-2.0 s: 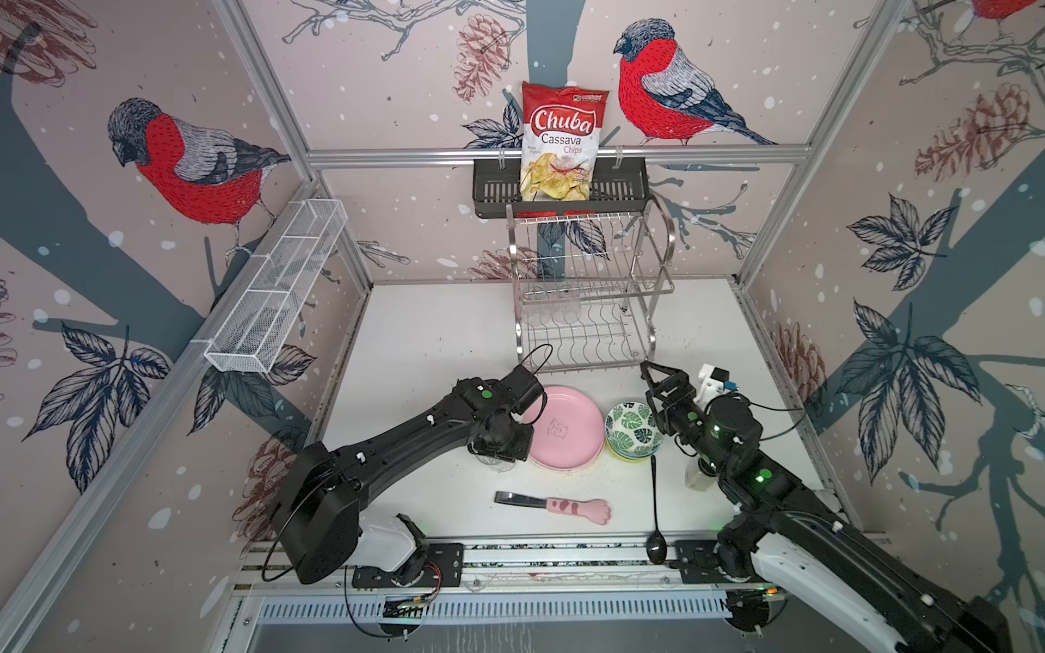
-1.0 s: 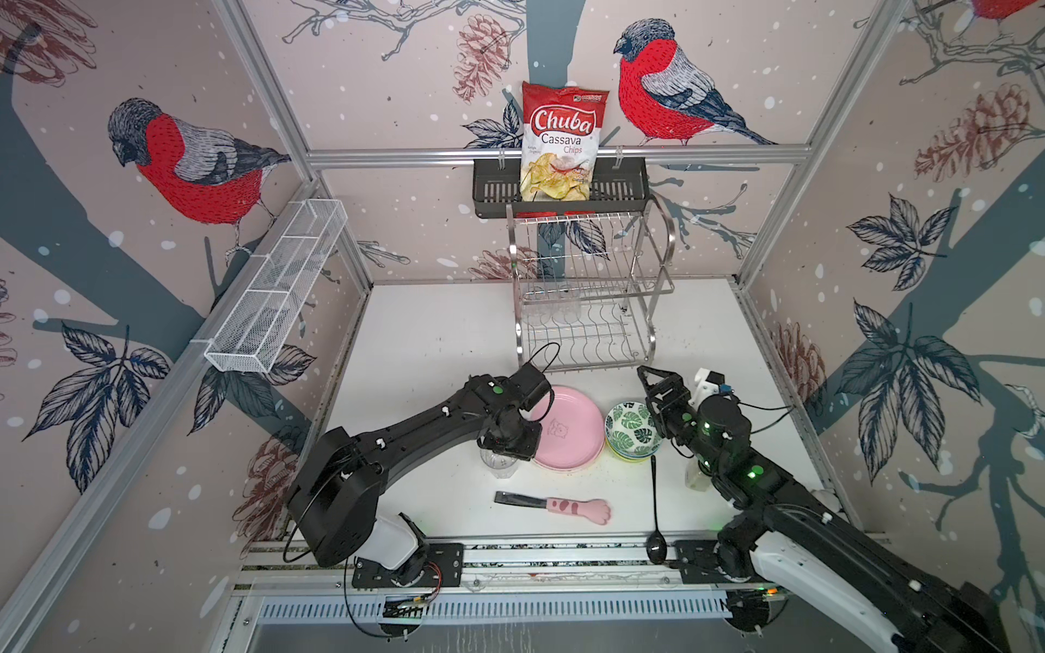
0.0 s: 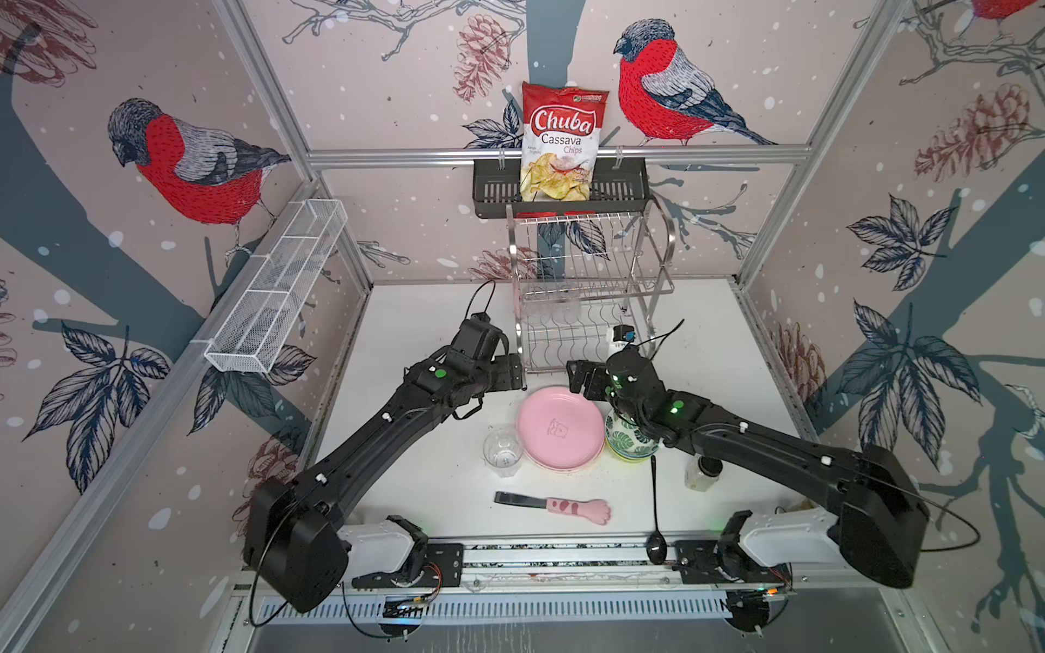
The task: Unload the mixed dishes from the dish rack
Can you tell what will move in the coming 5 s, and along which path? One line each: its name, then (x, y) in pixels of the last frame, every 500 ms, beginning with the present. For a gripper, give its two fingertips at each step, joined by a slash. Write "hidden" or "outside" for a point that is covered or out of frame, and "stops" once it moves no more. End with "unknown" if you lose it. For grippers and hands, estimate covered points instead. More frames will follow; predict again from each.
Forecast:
clear glass cup: (565, 305) (563, 305) (564, 305) (563, 307) (561, 309) (561, 309) (563, 310) (562, 329) (573, 344) (579, 353) (585, 361)
robot's left gripper: (485, 371)/(521, 367) (513, 346)/(534, 344) (519, 350)/(523, 349) (516, 357)/(521, 357) (517, 358)/(521, 358) (518, 362)/(523, 362) (520, 362)/(525, 362) (527, 358)/(531, 358) (527, 357)/(532, 357) (520, 364)/(533, 363) (512, 363)/(542, 364)
robot's right gripper: (568, 364)/(604, 367) (578, 352)/(605, 353) (568, 340)/(599, 339) (559, 321)/(594, 320) (552, 310)/(586, 308) (554, 307)/(587, 306) (559, 303)/(584, 303) (558, 324)/(585, 325) (566, 337)/(591, 341) (577, 334)/(597, 342) (587, 349)/(599, 364)

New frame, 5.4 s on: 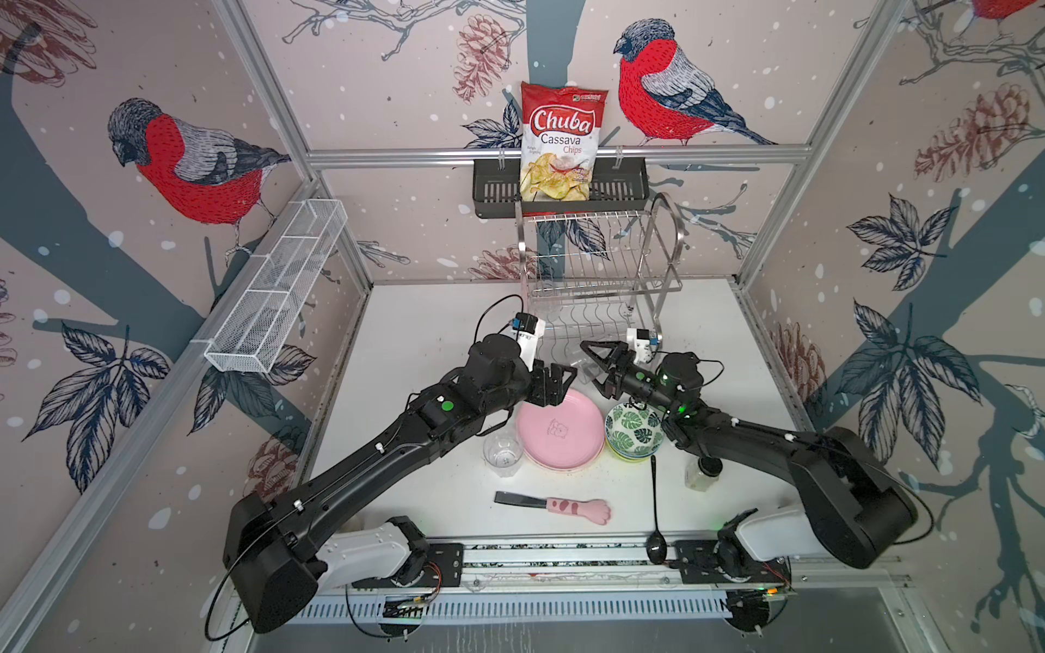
clear glass cup: (589, 367) (586, 367) (583, 367) (580, 367) hidden hidden (493, 410) (494, 412) stops
robot's left gripper: (546, 364)/(577, 372) (581, 360)/(593, 363) (591, 357)/(594, 358) (579, 357)/(582, 358) (521, 364)/(524, 365) (505, 395)/(508, 396) (508, 413)/(510, 413) (509, 423)/(512, 424) (507, 429)/(516, 432) (505, 406)/(523, 412) (497, 372)/(528, 376)
robot's right gripper: (582, 345)/(582, 365) (576, 342)/(570, 363) (578, 333)/(570, 356) (580, 334)/(571, 361) (588, 341)/(580, 368) (596, 343)/(589, 370) (607, 346)/(602, 372) (611, 347)/(606, 374) (612, 348)/(607, 374) (611, 347)/(608, 372) (590, 343)/(610, 361)

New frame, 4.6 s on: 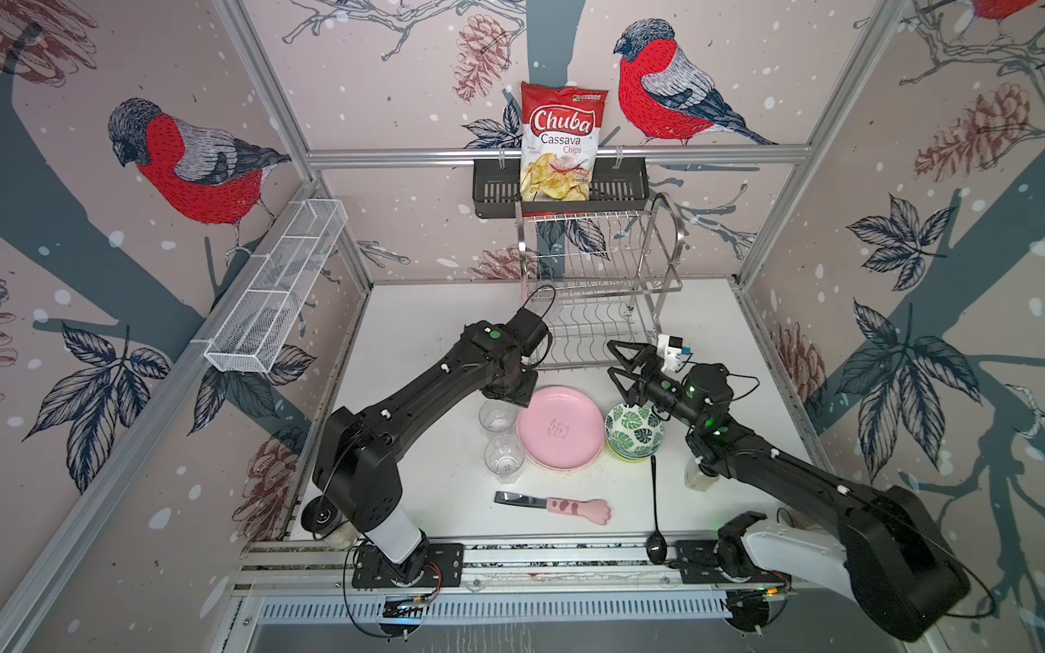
clear glass cup: (544, 305) (544, 305) (544, 305) (544, 305) (544, 305) (544, 306) (545, 309) (549, 322) (562, 338) (575, 354) (598, 380)
robot's left gripper: (503, 391)/(525, 398) (501, 368)/(532, 370) (515, 347)/(539, 346) (524, 346)/(531, 346) (527, 349)/(531, 349) (527, 353)/(531, 353) (530, 355)/(534, 354) (534, 356)/(538, 356) (533, 356)/(538, 355) (529, 358)/(539, 357) (511, 349)/(537, 347)
robot's right gripper: (609, 343)/(609, 368) (582, 347)/(608, 361) (557, 353)/(595, 348) (550, 330)/(585, 326) (540, 318)/(574, 314) (532, 306)/(565, 302) (534, 293)/(557, 290) (542, 314)/(567, 311) (552, 326)/(575, 331) (568, 329)/(583, 341) (588, 345)/(597, 358)

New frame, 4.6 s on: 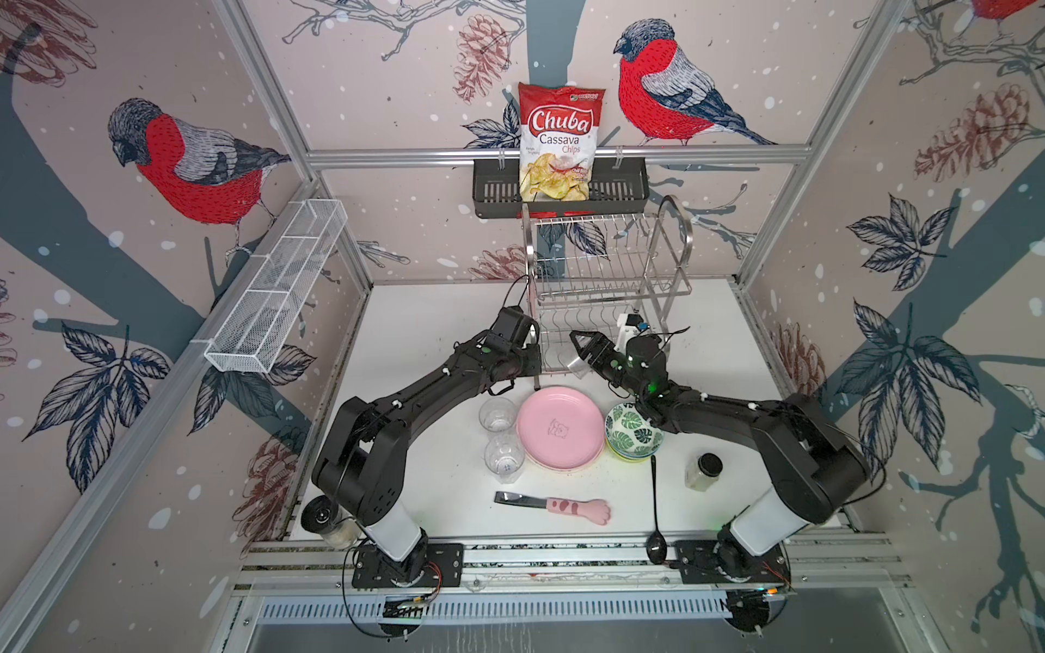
clear glass cup: (578, 358) (604, 386) (620, 411) hidden hidden hidden hidden hidden hidden (444, 454) (452, 466)
robot's left gripper: (526, 360)/(538, 359) (509, 351)/(538, 349) (549, 388)/(580, 393) (608, 404)/(642, 418) (630, 401)/(645, 407) (647, 404)/(652, 406) (616, 403)/(620, 405) (521, 397)/(525, 398) (476, 388)/(479, 389) (465, 447)/(468, 447) (474, 480)/(478, 480)
robot's right gripper: (572, 334)/(586, 347) (596, 348)/(605, 361) (621, 376)/(625, 390) (622, 376)/(620, 393) (630, 370)/(621, 387) (643, 368)/(628, 388) (644, 378)/(639, 401) (649, 381)/(645, 405) stops

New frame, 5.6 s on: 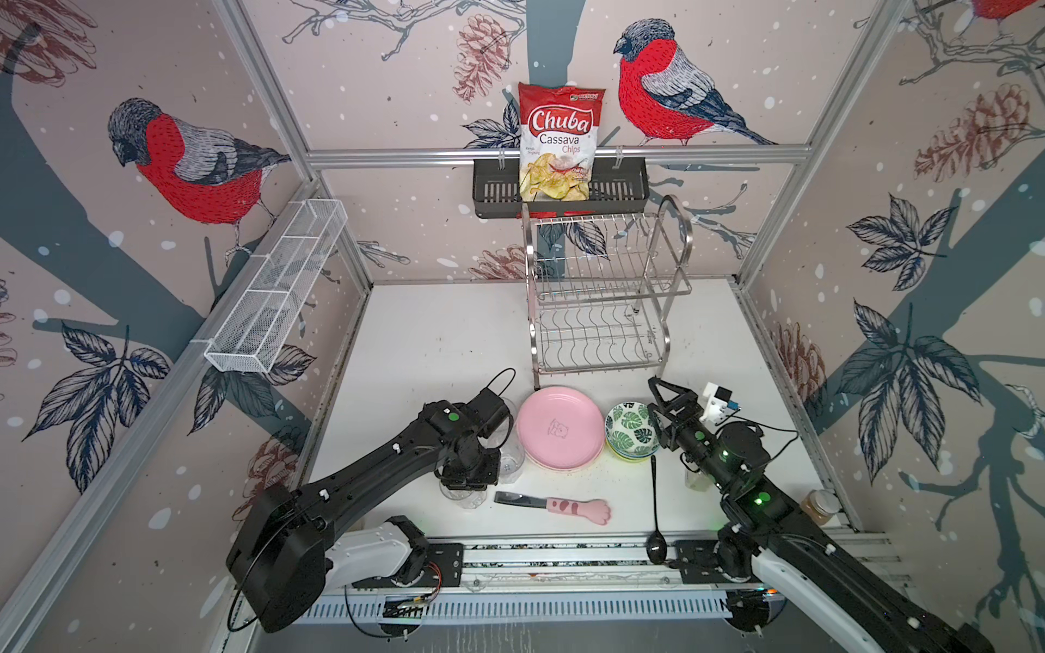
clear glass cup: (464, 485) (467, 483) (465, 478) (456, 462) (456, 470) (460, 465) (466, 457) (470, 452) stops
robot's left gripper: (482, 486)/(486, 486) (484, 483)/(488, 483) (484, 478)/(488, 478) (473, 473)/(477, 473) (473, 471)/(477, 471) (479, 467)/(482, 467) (486, 457)/(489, 457) (487, 453)/(491, 454) (481, 442)/(495, 443) (481, 425)/(498, 425) (470, 420)/(502, 423)
robot's right gripper: (651, 380)/(649, 404) (652, 380)/(650, 404) (652, 380)/(650, 402) (617, 374)/(626, 392) (603, 376)/(615, 392) stops

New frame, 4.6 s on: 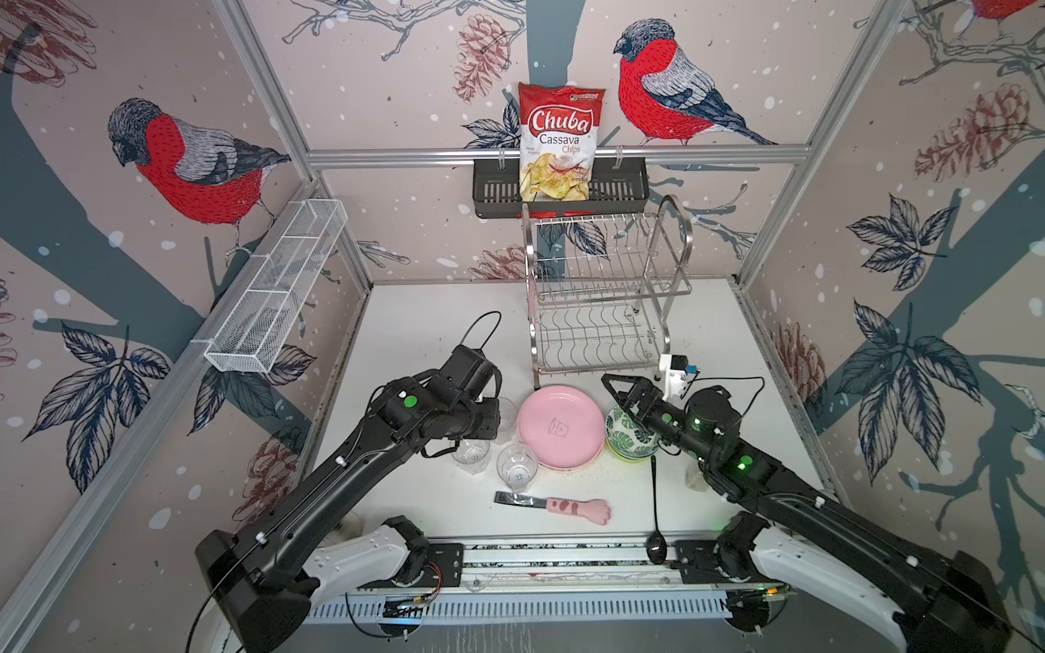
robot's left gripper: (479, 420)/(499, 421) (466, 411)/(505, 413) (446, 368)/(494, 368) (422, 359)/(471, 358) (403, 373)/(455, 372) (396, 376)/(443, 371) (405, 384)/(448, 380) (396, 389)/(438, 382) (392, 368)/(433, 360) (394, 369)/(435, 361) unknown
robot's right gripper: (604, 377)/(617, 393) (606, 382)/(619, 399) (661, 364)/(674, 384) (734, 361)/(757, 380) (700, 367)/(747, 376) (688, 371)/(735, 377) (694, 375)/(737, 385) (692, 362)/(732, 372) stops

